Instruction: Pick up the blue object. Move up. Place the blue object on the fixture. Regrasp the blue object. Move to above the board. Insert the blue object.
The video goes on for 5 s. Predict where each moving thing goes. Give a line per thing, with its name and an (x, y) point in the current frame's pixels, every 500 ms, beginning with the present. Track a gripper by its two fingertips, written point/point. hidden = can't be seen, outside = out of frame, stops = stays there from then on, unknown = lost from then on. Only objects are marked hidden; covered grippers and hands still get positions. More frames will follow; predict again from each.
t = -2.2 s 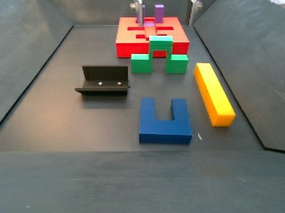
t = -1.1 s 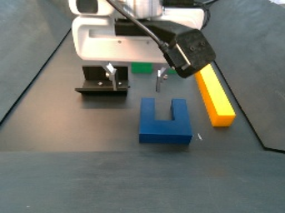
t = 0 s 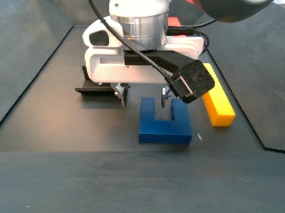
blue U-shaped block: (165, 122) (161, 123) (158, 121) (157, 120) (151, 110) (143, 96) (134, 81) (119, 55) (109, 46) (106, 52) (105, 55)
gripper: (124, 103)/(160, 105) (135, 105)/(151, 106) (134, 103)/(149, 104) (134, 103)/(150, 104) (131, 99)/(146, 101) (130, 83)/(146, 85) (113, 64)/(129, 66) (97, 35)/(113, 36) (87, 27)/(104, 29) (84, 32)/(99, 33) (83, 38)/(98, 39)

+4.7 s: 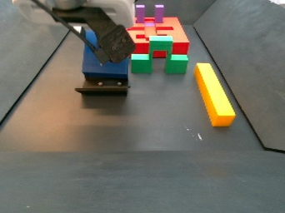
blue U-shaped block: (106, 55) (104, 54) (96, 57) (96, 62) (100, 66) (103, 69) stops
gripper: (84, 38)/(99, 39) (80, 38)/(95, 39) (72, 38)/(87, 40) (73, 42)/(88, 44) (78, 47)/(93, 49) (74, 50)/(101, 53) (62, 38)/(97, 42) (47, 24)/(83, 27) (33, 10)/(71, 13) outside/(65, 1) outside

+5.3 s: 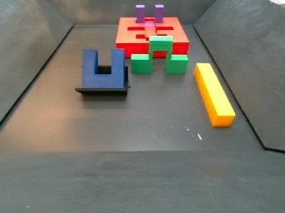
blue U-shaped block: (103, 69) (103, 69) (103, 69) (103, 69) (103, 69) (103, 69) (103, 69) (104, 69) (104, 69) (104, 69) (103, 63)
gripper: outside (22, 0)/(60, 4) (45, 24)/(82, 27) (60, 39)/(96, 41) (66, 49)/(100, 51) (70, 56)/(103, 57) (74, 60)/(106, 60) (80, 60)/(100, 60) (84, 59)/(98, 59) stops

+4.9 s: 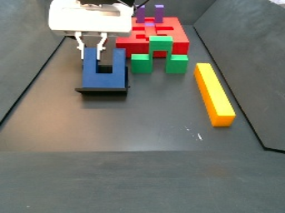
blue U-shaped block: (104, 69) (96, 37) hidden hidden hidden hidden hidden (137, 3) (138, 6) (140, 11) (142, 13)
gripper: (83, 59)/(98, 60) (72, 25)/(89, 26) outside outside outside outside outside outside outside outside outside

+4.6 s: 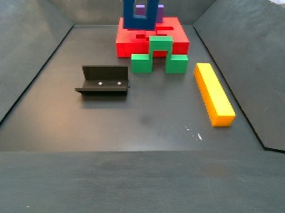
blue U-shaped block: (140, 12) (143, 13) (146, 14) (148, 16) (150, 18) (154, 19) (155, 20) (153, 21) stops
gripper: outside/(133, 0) outside (126, 3)/(139, 3) (133, 7)/(145, 7) (132, 8)/(144, 8) (132, 10)/(144, 10) (136, 11)/(148, 11) (134, 11)/(146, 12) stops

